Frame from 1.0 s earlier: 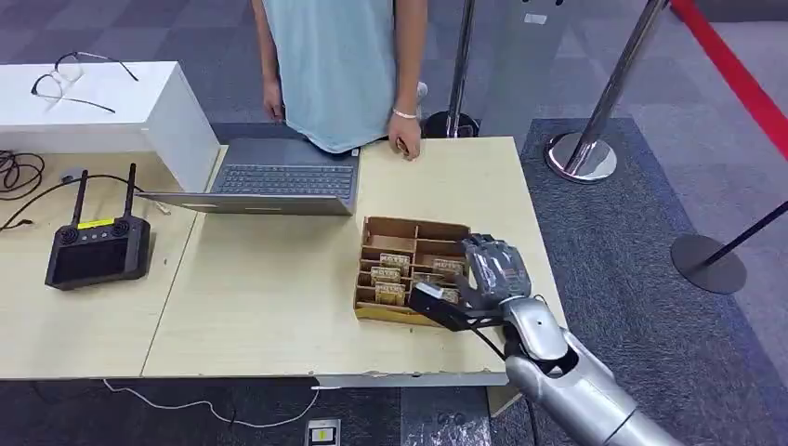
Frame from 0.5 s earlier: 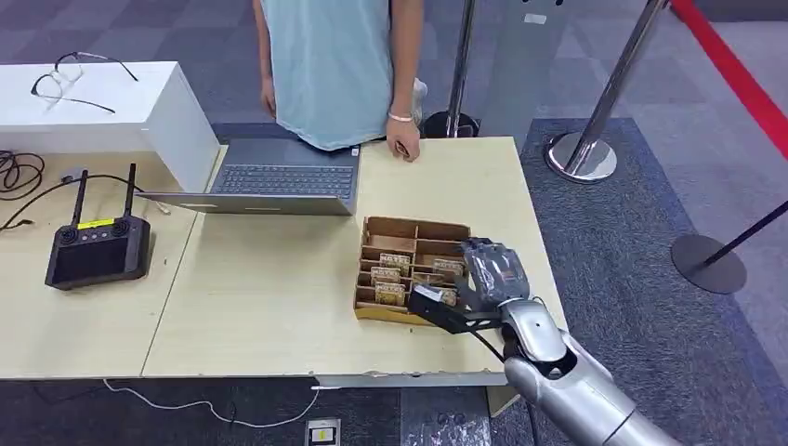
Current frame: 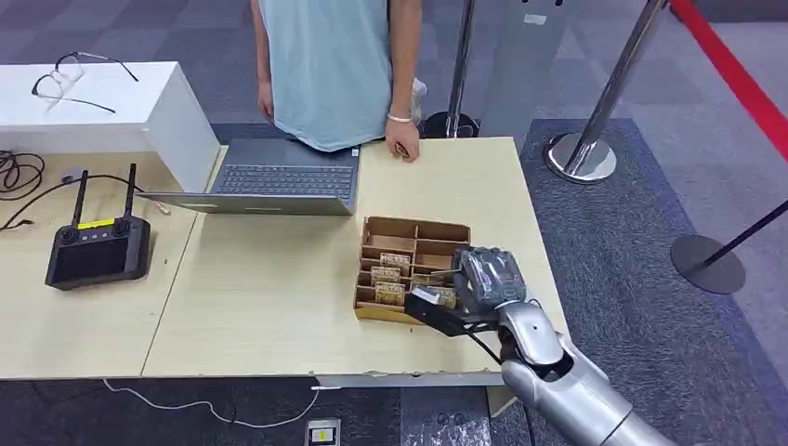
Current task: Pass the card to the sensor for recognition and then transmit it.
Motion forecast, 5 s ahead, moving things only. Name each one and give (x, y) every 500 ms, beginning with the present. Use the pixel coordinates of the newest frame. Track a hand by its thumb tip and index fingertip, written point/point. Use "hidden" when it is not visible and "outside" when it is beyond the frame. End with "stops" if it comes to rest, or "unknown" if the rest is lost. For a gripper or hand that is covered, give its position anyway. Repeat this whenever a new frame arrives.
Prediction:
gold hotel key card: (447, 274) (446, 274) (443, 257) (440, 240) (439, 225) (439, 204) (441, 186) (439, 179) (431, 177) (408, 153) (385, 121)
gold hotel key card: hidden hidden hidden hidden hidden (408, 154) (420, 164) (426, 163) (420, 163) (402, 147) (387, 112)
five-fingered robot hand: (457, 276)/(457, 265) (456, 275)/(454, 265) (457, 253)/(451, 245) (454, 234)/(449, 227) (456, 218)/(449, 211) (459, 196)/(452, 190) (462, 179)/(455, 172) (460, 174)/(453, 166) (453, 184)/(449, 161) (457, 188)/(455, 129) (492, 183)/(497, 123)
human hand on the right: (392, 153)/(403, 159) (392, 153)/(403, 159) (393, 153)/(404, 159) (393, 154)/(403, 162) (403, 156)/(408, 169) (427, 156)/(424, 181) (447, 162)/(442, 193) (448, 162)/(444, 192) (438, 161)/(430, 191) (418, 150)/(410, 174) (393, 130)/(379, 152)

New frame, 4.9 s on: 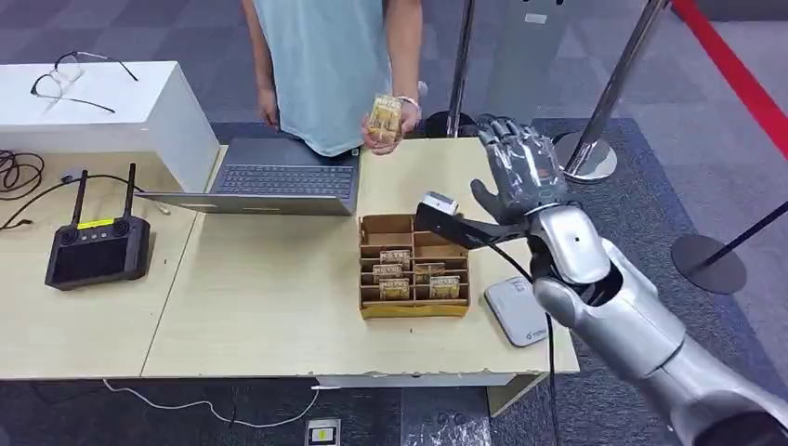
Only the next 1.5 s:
five-fingered robot hand: (475, 184)/(480, 126) (561, 183)/(565, 113) outside outside
human hand on the right: (403, 128)/(385, 152) (357, 138)/(354, 153) (334, 135)/(336, 148) (326, 124)/(327, 137)

